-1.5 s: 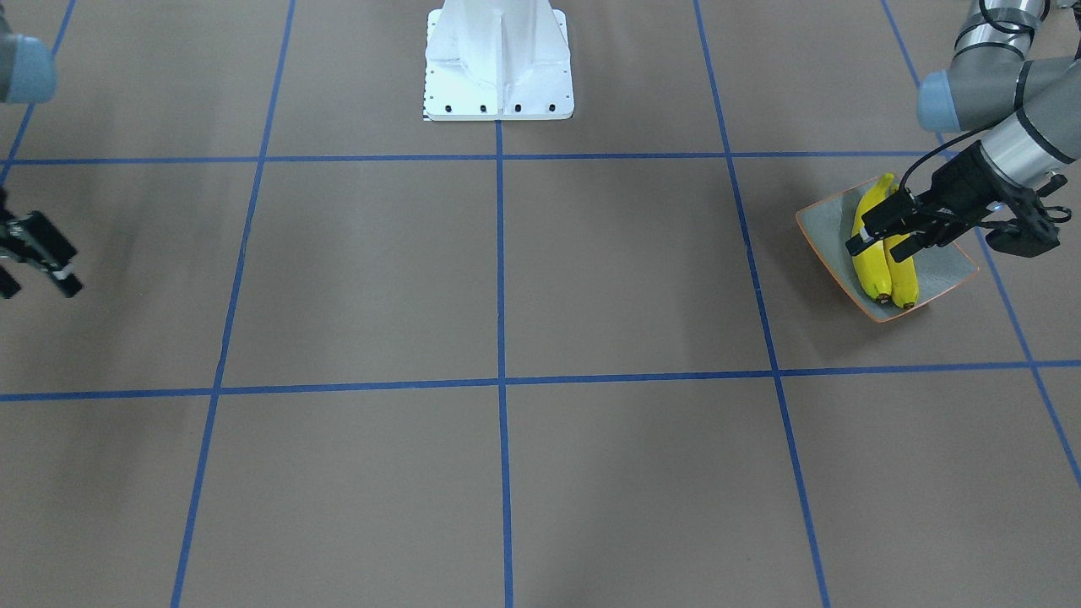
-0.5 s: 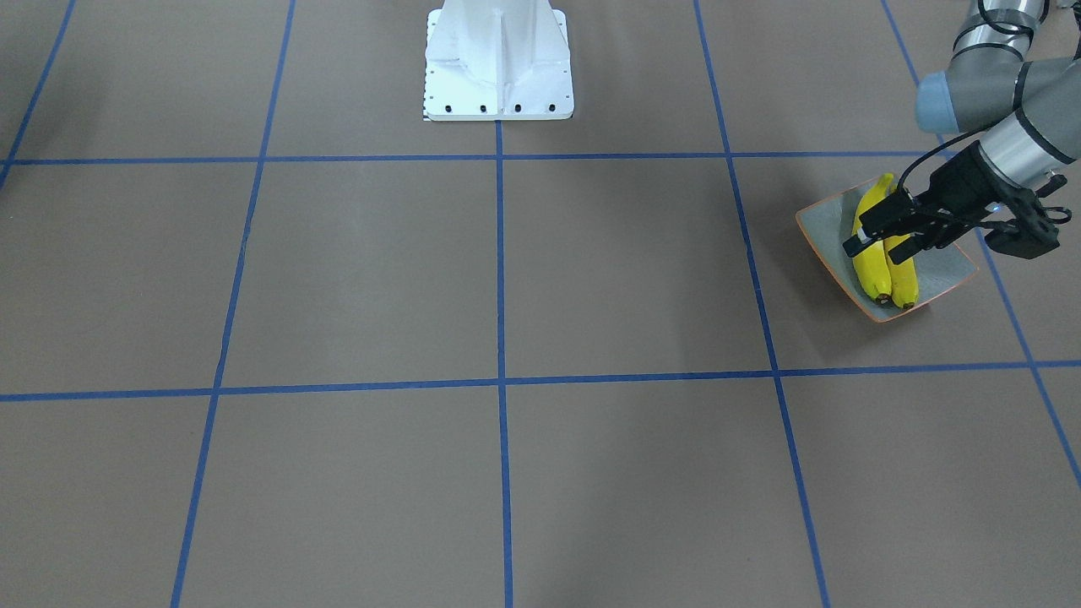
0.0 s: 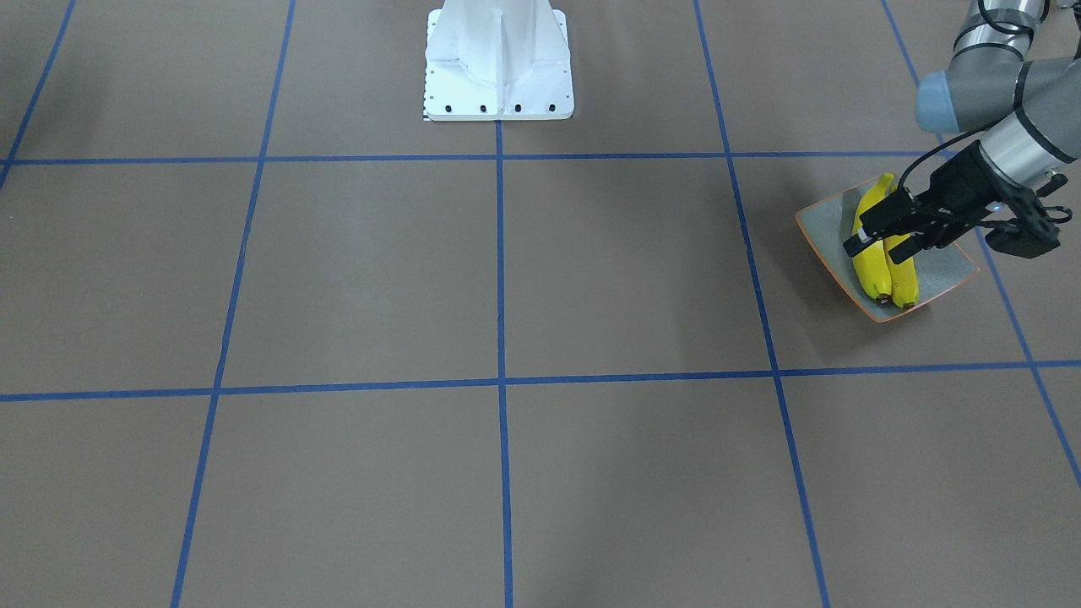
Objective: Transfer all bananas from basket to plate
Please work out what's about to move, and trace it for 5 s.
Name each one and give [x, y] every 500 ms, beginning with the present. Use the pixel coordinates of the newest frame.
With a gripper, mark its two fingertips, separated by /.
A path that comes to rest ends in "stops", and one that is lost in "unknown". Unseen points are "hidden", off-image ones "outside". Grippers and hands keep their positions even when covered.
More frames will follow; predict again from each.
yellow banana: hidden hidden hidden hidden hidden [208, 316] [393, 281] [481, 262] [499, 255] [514, 249] [519, 246]
robot's left gripper: [890, 261]/[848, 253] [891, 259]/[850, 252] [894, 258]/[852, 250] [892, 258]/[851, 251] [867, 268]/[827, 263] [795, 292]/[755, 291] [705, 299]/[658, 294] [614, 267]/[562, 256] [571, 252]/[517, 237] [540, 247]/[487, 234] [530, 248]/[487, 238]
robot's right gripper: outside outside outside outside outside [123, 291]/[102, 292] [432, 251]/[406, 257] [508, 218]/[482, 226] [518, 214]/[492, 222] stops

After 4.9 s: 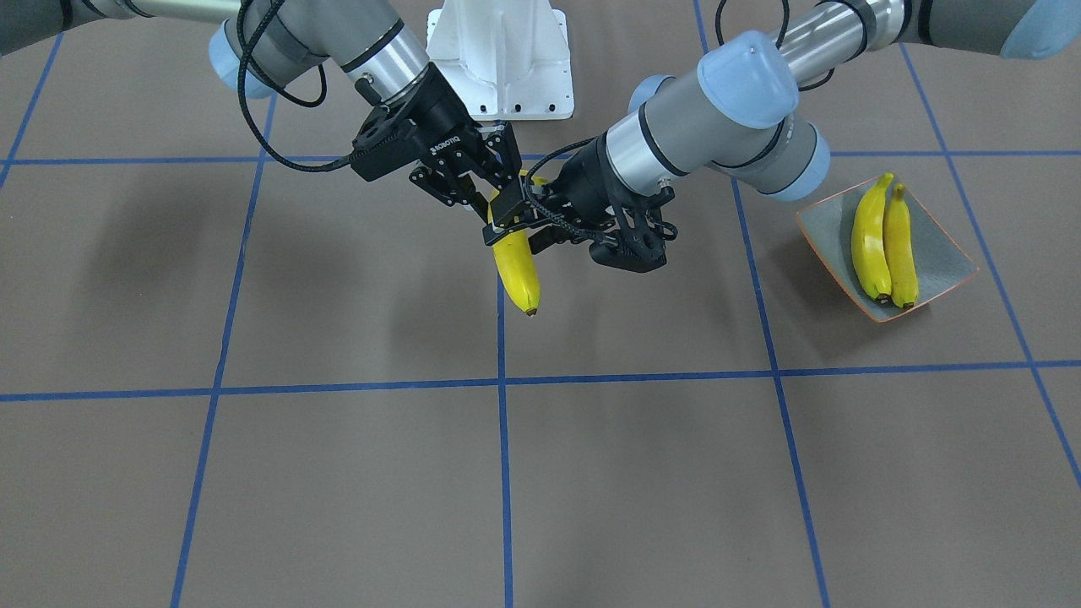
yellow banana: [515, 247] [551, 242] [586, 238] [697, 246] [826, 258] [894, 263] [962, 267] [954, 263] [944, 258] [933, 254] [926, 251]
robot's left gripper: [532, 248]/[486, 238] [514, 244]/[490, 239] [540, 240]/[517, 236] [699, 251]/[682, 250] [851, 264]/[834, 262] [943, 275]/[922, 275] [968, 271]/[946, 274] [978, 269]/[955, 273] [975, 269]/[952, 273] [974, 263]/[938, 269] [982, 257]/[928, 264]
robot's right gripper: [520, 212]/[495, 221] [522, 209]/[495, 220] [476, 175]/[423, 202] [381, 226]/[329, 242] [312, 270]/[257, 280] [267, 292]/[210, 300] [262, 297]/[205, 304] [259, 301]/[202, 307] [258, 302]/[200, 308] stops

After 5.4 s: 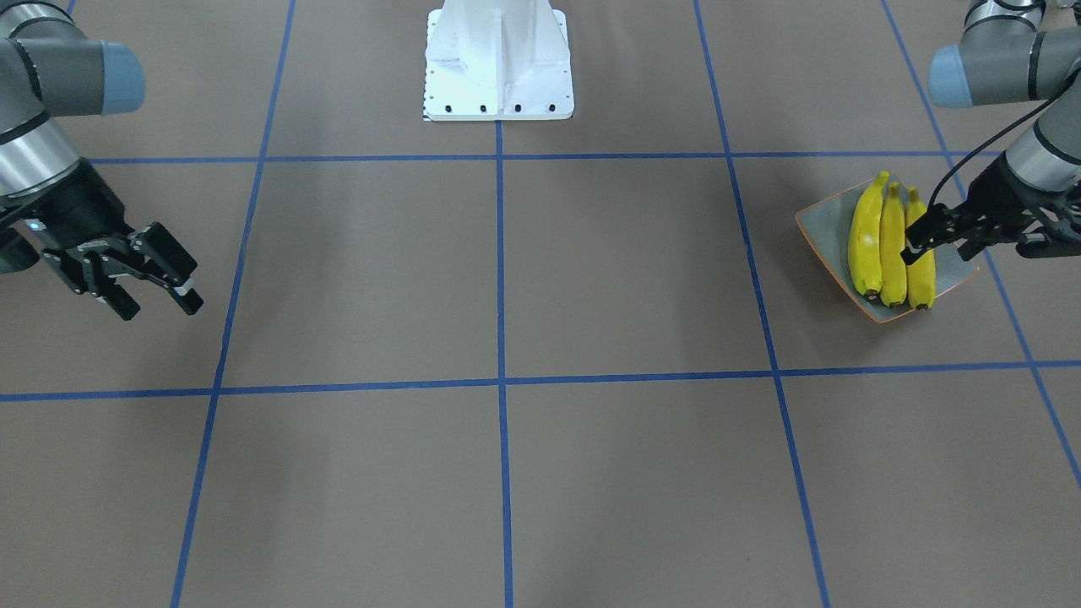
robot's left gripper: [961, 258]/[907, 261] [920, 270]/[869, 271] [900, 269]/[851, 272] [896, 269]/[847, 274] [895, 267]/[846, 271] [894, 265]/[845, 268] [893, 263]/[845, 266] [893, 260]/[844, 262] [891, 258]/[842, 261] [872, 255]/[825, 259] [859, 255]/[811, 259]
robot's right gripper: [198, 310]/[139, 315] outside outside outside outside outside outside outside outside outside outside

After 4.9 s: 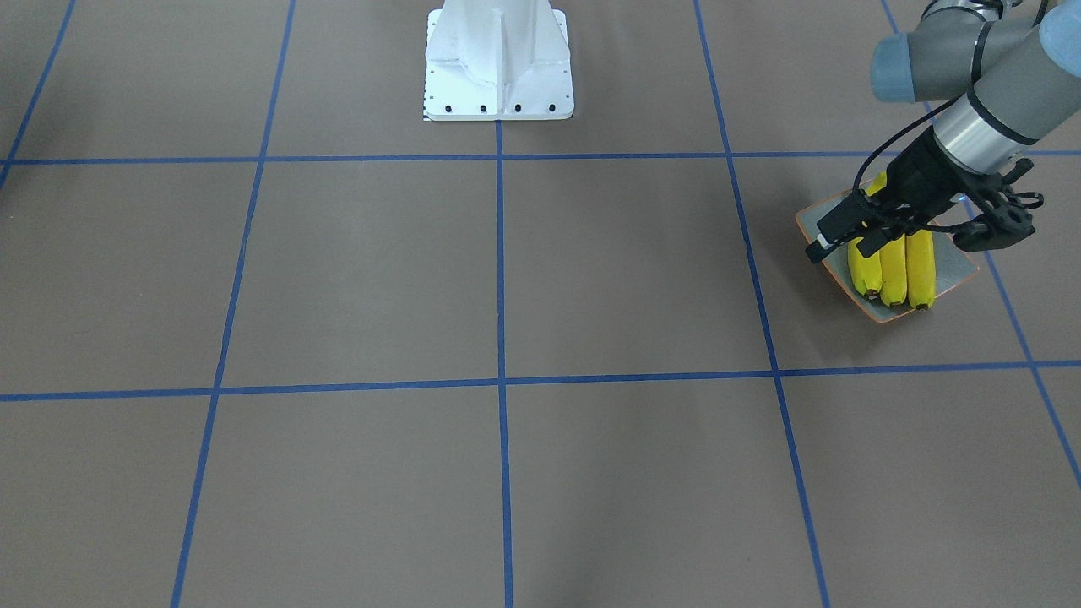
bright yellow banana: hidden hidden hidden [78, 365] [278, 334] [418, 305] [439, 282] [461, 259] [472, 245] [475, 237] [478, 232]
robot's left gripper: [859, 255]/[812, 259] [851, 260]/[804, 263] [829, 288]/[780, 293] [788, 317]/[738, 320] [749, 328]/[703, 325] [673, 313]/[623, 298] [588, 279]/[535, 250] [543, 250]/[488, 217] [524, 239]/[470, 207] [517, 236]/[465, 205] [510, 233]/[462, 204]
robot's right gripper: outside outside outside [108, 363]/[79, 360] [338, 328]/[311, 330] [457, 271]/[434, 277] [475, 244]/[453, 253] [486, 222]/[466, 236] [493, 207]/[473, 223] [494, 197]/[475, 215] [497, 192]/[478, 210]

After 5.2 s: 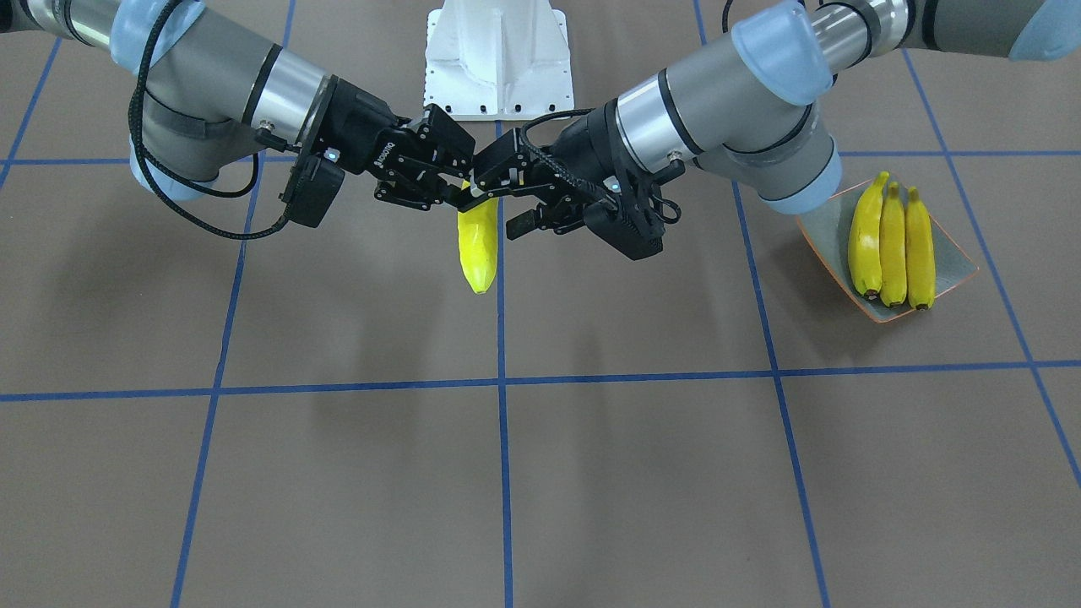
bright yellow banana: [480, 230] [483, 227] [508, 231] [546, 238] [639, 250] [719, 246] [799, 242] [826, 237] [851, 232] stops
robot's left gripper: [506, 232]/[461, 205] [497, 229]/[460, 208] [484, 222]/[462, 209] [512, 235]/[492, 225] [655, 277]/[638, 273] [739, 264]/[718, 264] [796, 241]/[770, 244] [847, 240]/[820, 244] [863, 234]/[837, 239] stops
robot's right gripper: [499, 189]/[479, 208] [501, 184]/[482, 204] [501, 175]/[475, 203] [429, 157]/[400, 201] [305, 224]/[277, 257] [232, 261]/[202, 286] [183, 289]/[149, 310] [172, 300]/[137, 318] stops

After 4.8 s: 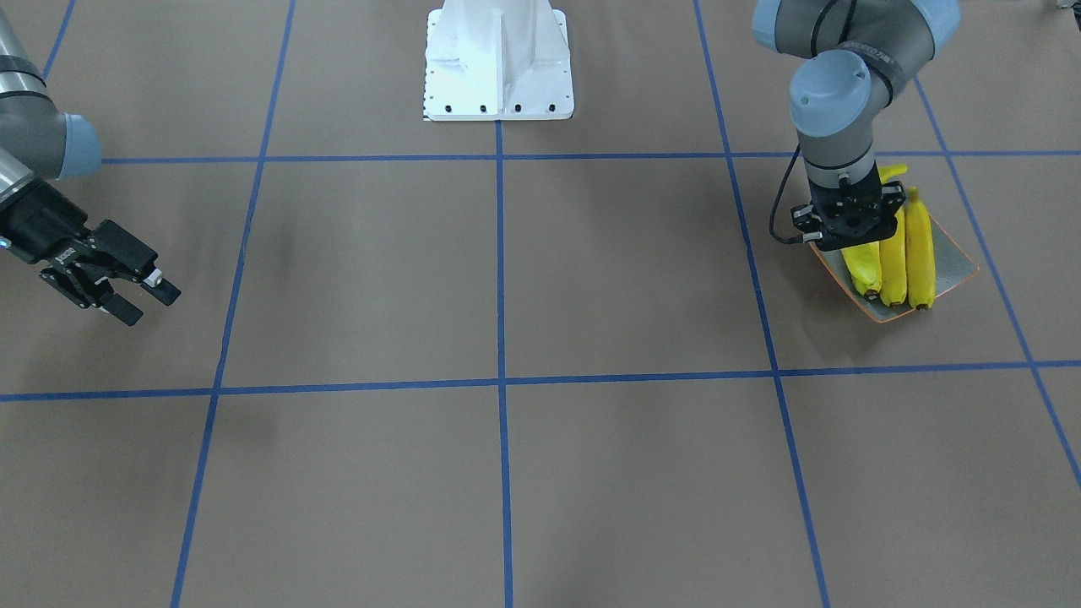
robot's left gripper: [865, 238]/[839, 243] [873, 238]/[834, 246] [877, 235]/[813, 247] [864, 249]/[795, 251] [983, 265]/[907, 255] outside/[1050, 272] outside/[1070, 270] stops
robot's right gripper: [175, 301]/[140, 320] [176, 297]/[141, 317] [168, 296]/[133, 316] [89, 320]/[44, 336] outside outside outside outside outside outside outside

